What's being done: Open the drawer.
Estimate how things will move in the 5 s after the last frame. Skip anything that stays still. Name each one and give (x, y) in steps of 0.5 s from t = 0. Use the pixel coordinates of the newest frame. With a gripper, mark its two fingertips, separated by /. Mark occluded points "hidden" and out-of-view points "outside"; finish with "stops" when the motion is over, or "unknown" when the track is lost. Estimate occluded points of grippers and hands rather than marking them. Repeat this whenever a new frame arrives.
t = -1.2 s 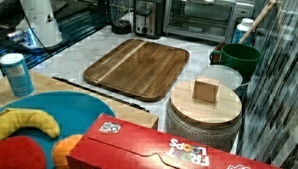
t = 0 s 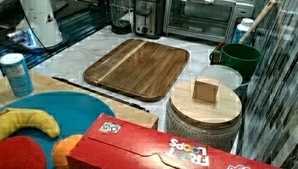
black robot gripper: outside outside outside (112, 56)/(127, 48) (110, 71)/(125, 62) (105, 80)/(121, 69) (100, 88)/(118, 77) (98, 94)/(115, 84) (95, 100)/(113, 91) (95, 98)/(114, 89) (99, 96)/(118, 86)

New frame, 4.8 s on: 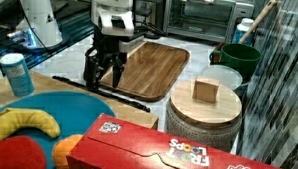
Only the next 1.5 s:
wooden drawer with black handle: (70, 121) (75, 116) (85, 107) (103, 91)
black robot gripper: (95, 97)/(115, 87) (106, 94)/(123, 85) (118, 86)/(133, 78) (133, 71)/(145, 66)

